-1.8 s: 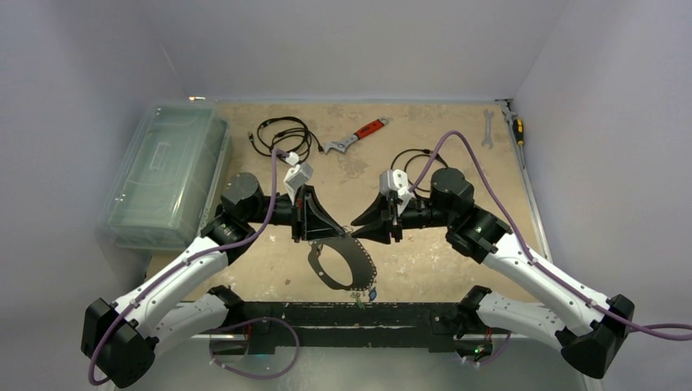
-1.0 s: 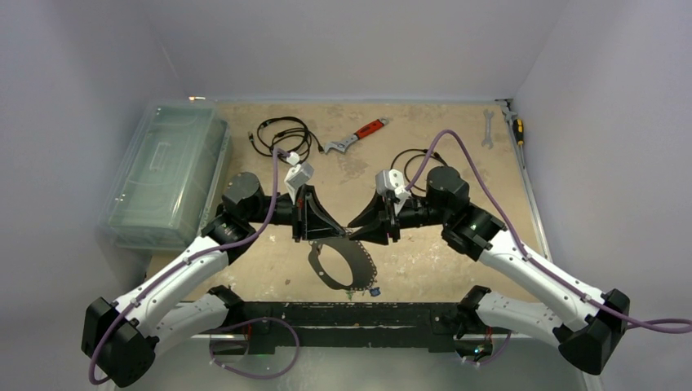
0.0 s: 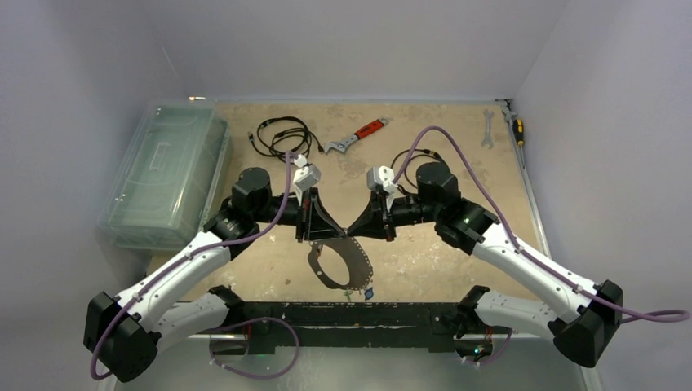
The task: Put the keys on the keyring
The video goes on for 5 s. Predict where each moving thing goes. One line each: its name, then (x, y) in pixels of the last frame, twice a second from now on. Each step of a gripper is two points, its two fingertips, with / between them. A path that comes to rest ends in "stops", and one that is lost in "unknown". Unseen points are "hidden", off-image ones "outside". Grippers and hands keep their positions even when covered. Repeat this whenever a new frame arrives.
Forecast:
metal keyring plate with oval hole: (341, 262) (342, 260) (345, 258) (344, 257) (343, 258) (346, 260) (349, 260) (354, 262) (360, 266) (363, 268) (366, 270)
key with green tag: (348, 296) (349, 295) (357, 293) (360, 291) (359, 288) (360, 288) (362, 290) (369, 292) (379, 294) (381, 296) (384, 298)
key with blue tag: (369, 293) (369, 291) (370, 285) (372, 282) (372, 282) (375, 284) (379, 286) (384, 287) (391, 286) (393, 288) (396, 290)
robot's left gripper: (345, 233)/(345, 234) (346, 233)/(346, 234) (346, 230)/(346, 231) (341, 230)/(341, 232) (337, 236)/(337, 238) (338, 232)/(338, 238) (338, 225)/(339, 237) (327, 219)/(329, 235) (336, 225)/(336, 240) (346, 239)/(344, 251) (349, 245)/(347, 250)
robot's right gripper: (347, 231)/(347, 231) (350, 224)/(350, 223) (356, 205)/(366, 192) (352, 243)/(358, 223) (346, 245)/(346, 240) (339, 244)/(339, 244) (344, 244)/(344, 244) (350, 249)/(350, 249) (355, 251)/(355, 251) (358, 254)/(358, 254) (359, 257)/(359, 256)

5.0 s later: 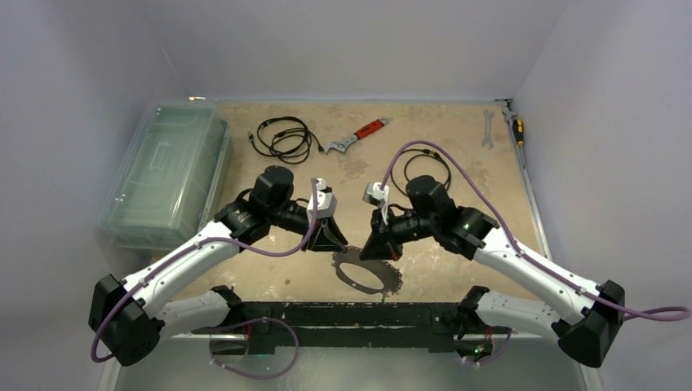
metal keyring plate with oval hole: (367, 270) (366, 270) (365, 270) (365, 269) (363, 268) (363, 267) (362, 266) (359, 265) (356, 266) (346, 259) (342, 259)
key with green tag: (384, 298) (383, 298) (383, 297) (381, 296) (379, 294) (379, 293) (376, 292) (373, 293) (369, 296) (357, 283) (354, 280)
key with blue tag: (396, 291) (395, 291) (395, 292) (395, 291) (392, 289) (391, 288) (389, 288) (389, 288) (387, 292) (378, 265) (366, 255)
robot's right gripper: (359, 256)/(359, 256) (360, 257)/(360, 257) (360, 257)/(360, 257) (360, 255)/(360, 255) (359, 254)/(359, 254) (358, 253)/(358, 253) (358, 252)/(358, 252) (355, 251)/(355, 251) (353, 256)/(355, 253) (348, 257)/(355, 241) (353, 252)/(361, 233)

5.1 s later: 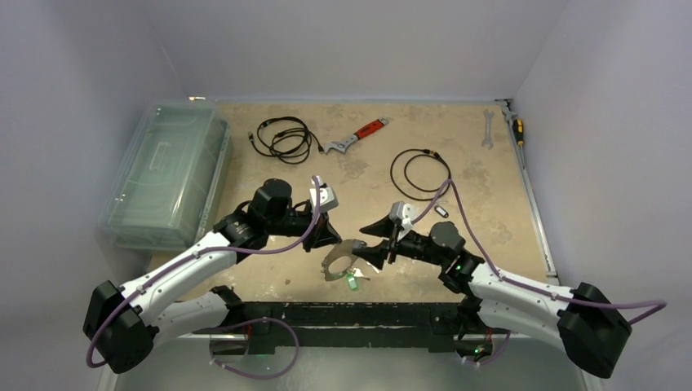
robot's right gripper: (352, 250)/(359, 230) (341, 252)/(344, 233) (338, 252)/(339, 244) (336, 246)/(336, 244) (334, 245)/(334, 245) (337, 248)/(337, 248) (341, 247)/(341, 247) (351, 244)/(351, 243) stops

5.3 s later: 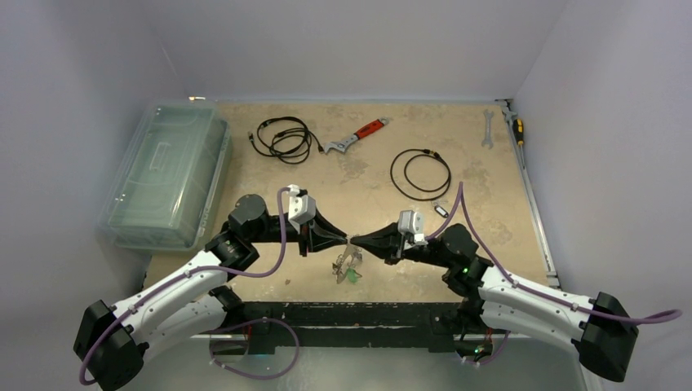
metal keyring plate with oval hole: (346, 260) (343, 259) (340, 258) (338, 256) (337, 255) (337, 258) (333, 259) (331, 258) (335, 254) (339, 257) (341, 258)
key with green tag: (354, 275) (349, 275) (344, 274) (342, 268) (335, 267) (337, 267) (338, 274) (337, 275) (340, 272) stops
key with blue tag: (357, 258) (350, 258) (343, 257) (340, 260) (340, 259) (340, 260) (342, 259) (348, 257) (354, 254) (360, 257) (364, 259)
robot's left gripper: (347, 236)/(347, 240) (347, 238)/(347, 239) (341, 237)/(341, 239) (335, 231)/(335, 233) (336, 233)/(336, 235) (337, 234)/(337, 235) (337, 235)/(337, 236) (337, 234)/(337, 236) (329, 217)/(333, 233) (335, 223)/(335, 233) (339, 223)/(339, 238)
robot's right gripper: (350, 240)/(350, 240) (349, 240)/(349, 240) (355, 222)/(363, 207) (354, 221)/(363, 207) (346, 247)/(351, 229) (340, 247)/(343, 229) (336, 242)/(338, 232) (334, 239)/(334, 239) (337, 236)/(337, 236) (342, 238)/(342, 237) (342, 239)/(342, 239)

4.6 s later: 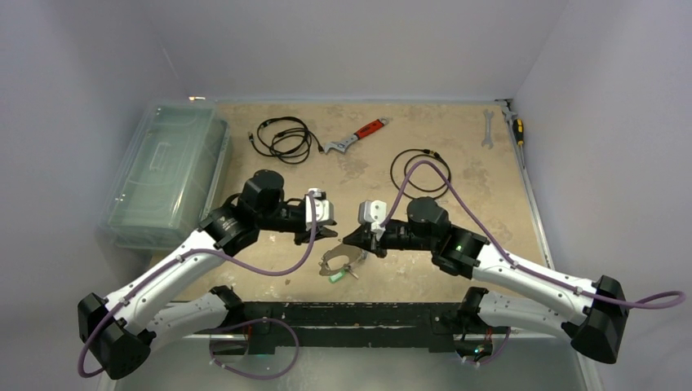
robot's left gripper: (338, 225)/(338, 234) (339, 224)/(339, 239) (342, 229)/(342, 238) (341, 229)/(341, 242) (342, 235)/(342, 244) (344, 242)/(344, 244) stops
robot's right gripper: (343, 240)/(343, 240) (342, 239)/(342, 238) (343, 240)/(343, 240) (343, 241)/(343, 241) (342, 241)/(342, 240) (342, 240)/(342, 240) (337, 243)/(341, 228) (352, 246)/(355, 237) (349, 251)/(350, 243) stops

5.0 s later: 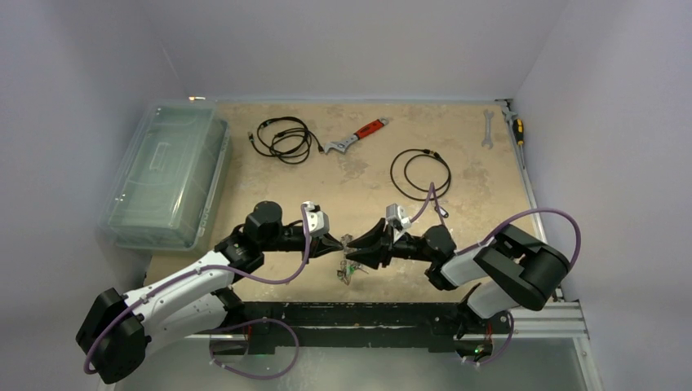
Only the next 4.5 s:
robot's left gripper: (343, 246)/(343, 247) (343, 246)/(344, 247) (344, 246)/(344, 248) (341, 241)/(344, 256) (335, 220)/(339, 247) (327, 231)/(327, 250) (332, 231)/(332, 245) (338, 236)/(337, 243) (340, 243)/(340, 245) (337, 250)/(337, 251)
robot's right gripper: (346, 254)/(347, 244) (345, 251)/(345, 244) (344, 246)/(344, 243) (344, 245)/(344, 244) (339, 244)/(339, 244) (333, 242)/(333, 242) (335, 243)/(335, 243) (337, 242)/(337, 242) (340, 243)/(340, 242) (341, 253)/(348, 232)

